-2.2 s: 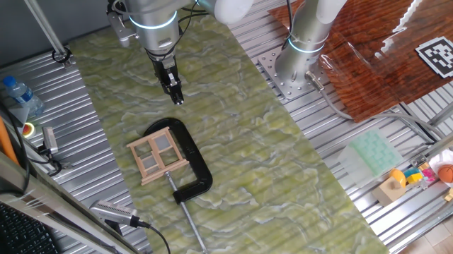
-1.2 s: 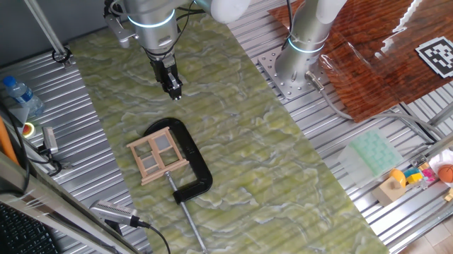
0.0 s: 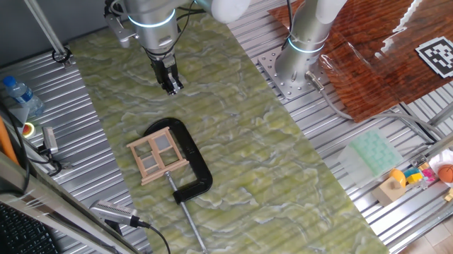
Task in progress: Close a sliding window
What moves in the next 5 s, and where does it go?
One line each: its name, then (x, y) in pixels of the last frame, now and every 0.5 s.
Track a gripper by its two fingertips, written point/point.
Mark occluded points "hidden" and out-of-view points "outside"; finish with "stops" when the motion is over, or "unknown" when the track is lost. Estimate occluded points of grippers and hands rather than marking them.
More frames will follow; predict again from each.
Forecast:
gripper: (171, 95)/(171, 95) (171, 96)/(171, 96) (172, 105)/(172, 105) (171, 119)/(171, 119) (167, 131)/(167, 131) (162, 139)/(162, 139) (160, 143)/(160, 143) stops

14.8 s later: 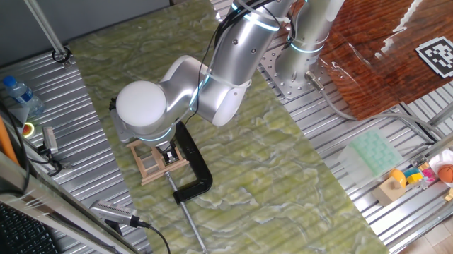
gripper: (170, 150)/(170, 150) (170, 151)/(170, 151) (170, 151)/(170, 151) (170, 152)/(170, 152) (171, 152)/(171, 152) (171, 153)/(171, 153) (171, 153)/(171, 153) (170, 153)/(170, 153) (164, 148)/(164, 148) (161, 140)/(161, 140) (163, 139)/(163, 139)

